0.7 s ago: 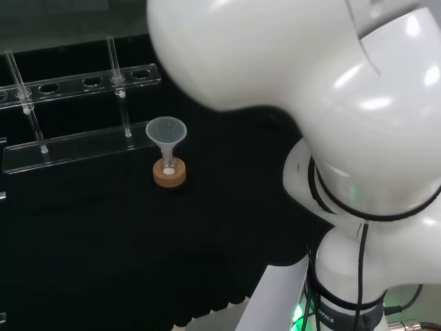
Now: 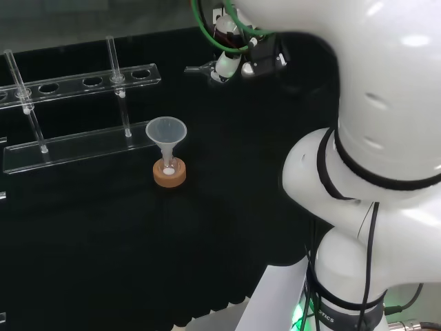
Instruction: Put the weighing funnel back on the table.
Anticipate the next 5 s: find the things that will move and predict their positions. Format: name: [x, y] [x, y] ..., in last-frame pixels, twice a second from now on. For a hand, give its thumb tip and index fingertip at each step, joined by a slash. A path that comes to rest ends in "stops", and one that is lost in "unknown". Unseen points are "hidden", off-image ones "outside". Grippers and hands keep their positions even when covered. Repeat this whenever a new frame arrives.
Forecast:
clear glass weighing funnel: [206, 70] [208, 73] [210, 76] [212, 81] [212, 94] [203, 110] [200, 119] [200, 121] [201, 123] [204, 125] [205, 126]
robot hand: [216, 78]/[214, 67] [217, 80]/[216, 69] [218, 82]/[217, 72] [220, 86]/[219, 76] [220, 98]/[218, 89] [209, 114]/[209, 105] [206, 121]/[205, 113] [205, 124]/[204, 116] [206, 126]/[205, 118] stops

